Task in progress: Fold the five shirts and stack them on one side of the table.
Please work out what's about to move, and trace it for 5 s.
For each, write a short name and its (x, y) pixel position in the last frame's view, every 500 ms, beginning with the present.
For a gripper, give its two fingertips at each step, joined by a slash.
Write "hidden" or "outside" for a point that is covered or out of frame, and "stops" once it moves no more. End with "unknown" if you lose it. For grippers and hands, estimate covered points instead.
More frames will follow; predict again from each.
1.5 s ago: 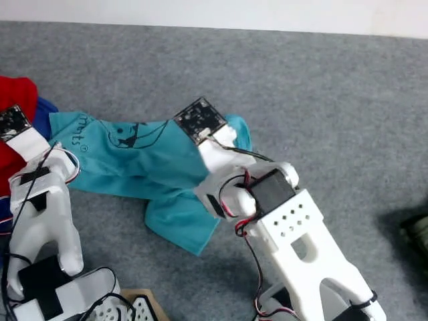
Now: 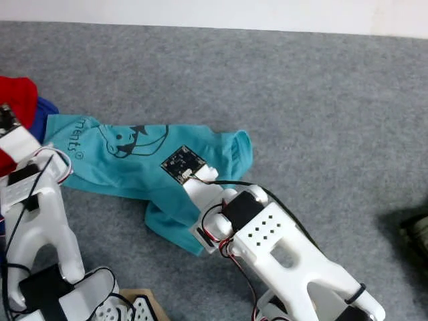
left gripper: (53, 144)/(49, 148) (51, 151)/(47, 154) (55, 159)/(48, 161) (60, 166)/(48, 165) (64, 164)/(41, 169) (55, 164)/(31, 173) (73, 162)/(40, 169) (69, 159)/(36, 169) (70, 156)/(37, 166) (102, 143)/(59, 156) (105, 138)/(65, 152)
right gripper: (200, 209)/(205, 205) (207, 211)/(213, 207) (207, 212)/(213, 208) (207, 213)/(213, 209) (205, 213)/(214, 207) (183, 222)/(206, 208) (175, 227)/(206, 213) (176, 228)/(207, 213) (175, 227)/(207, 213) (168, 222)/(200, 208) (162, 216)/(187, 200)

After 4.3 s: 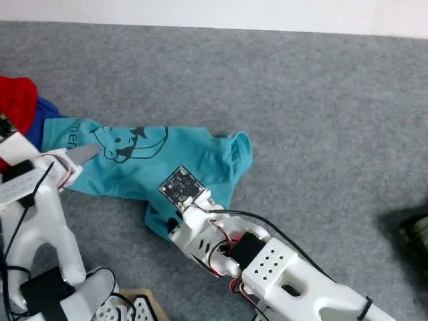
left gripper: (100, 146)/(57, 158) (105, 139)/(63, 152) (104, 139)/(66, 153) stops
right gripper: (173, 224)/(207, 211) (162, 220)/(189, 204) (169, 207)/(193, 192) (178, 196)/(196, 183) (169, 212)/(187, 200) (169, 219)/(186, 207) (171, 218)/(187, 206) (175, 202)/(188, 192) (178, 186)/(189, 178) (185, 169)/(193, 163) (196, 171)/(202, 167)

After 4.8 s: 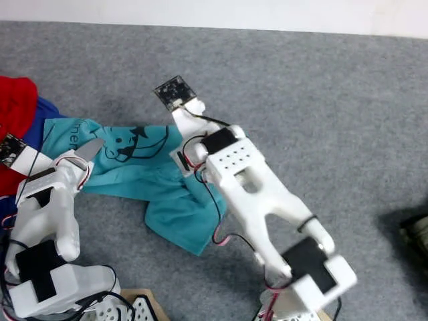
left gripper: (104, 140)/(67, 154) (104, 140)/(67, 154) (104, 140)/(67, 154) (104, 140)/(67, 154) (104, 140)/(67, 154) (104, 140)/(67, 154) (105, 139)/(69, 153) (107, 142)/(100, 144) (75, 154)/(69, 155) (72, 160)/(66, 162) (83, 162)/(78, 163)
right gripper: (191, 159)/(197, 154) (203, 189)/(209, 185) (198, 183)/(204, 179) (197, 180)/(203, 176) (197, 178)/(203, 174) (197, 177)/(203, 173) (198, 197)/(204, 193) (198, 199)/(204, 195) (198, 199)/(204, 195) (199, 195)/(210, 188) (201, 189)/(216, 179)

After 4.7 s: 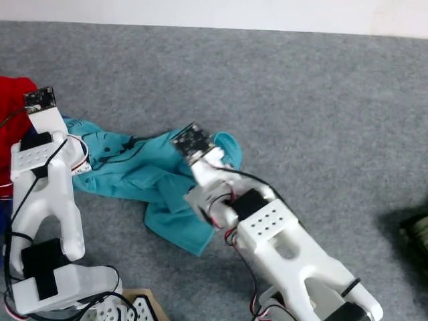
left gripper: (78, 160)/(72, 162) (87, 163)/(81, 164) (96, 165)/(90, 166) (96, 165)/(90, 166) (96, 165)/(90, 166) (87, 165)/(82, 167) (86, 166)/(80, 167) (78, 168)/(73, 169) stops
right gripper: (200, 193)/(213, 183) (202, 186)/(217, 177) (204, 179)/(221, 170) (217, 172)/(230, 166) (236, 158)/(243, 155) (247, 156)/(253, 154) (246, 156)/(257, 154) (249, 159)/(272, 154) (227, 179)/(248, 171) (205, 199)/(225, 188) (195, 207)/(214, 195)

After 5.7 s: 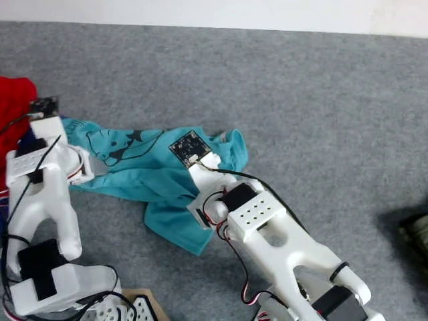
left gripper: (108, 171)/(67, 167) (94, 199)/(52, 177) (85, 185)/(43, 169) (98, 175)/(58, 170) (105, 176)/(71, 174) (100, 177)/(72, 174) (104, 177)/(70, 173) (107, 178)/(68, 173) (96, 171)/(54, 169) (109, 177)/(66, 171) (116, 179)/(74, 174)
right gripper: (198, 204)/(217, 191) (204, 199)/(221, 188) (215, 187)/(232, 177) (208, 173)/(224, 164) (198, 155)/(214, 146) (193, 148)/(208, 138) (184, 164)/(201, 153) (176, 180)/(193, 167) (172, 198)/(189, 185) (175, 185)/(187, 175) (178, 167)/(185, 162)

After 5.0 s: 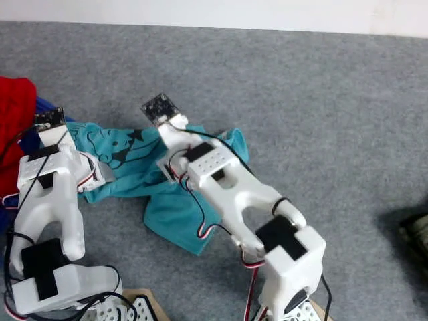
left gripper: (116, 179)/(74, 174) (117, 171)/(75, 168) (117, 164)/(76, 162) (124, 159)/(83, 158) (133, 165)/(92, 161) (136, 173)/(94, 167) (136, 171)/(94, 165) (135, 169)/(93, 164) (135, 169)/(93, 164) (133, 167)/(92, 163) (132, 166)/(90, 163)
right gripper: (178, 167)/(185, 162) (188, 174)/(197, 168) (198, 181)/(210, 173) (210, 174)/(226, 165) (219, 162)/(236, 154) (219, 162)/(236, 154) (227, 167)/(236, 161) (245, 170)/(255, 165) (227, 195)/(243, 187) (204, 243)/(216, 228) (191, 259)/(200, 241)

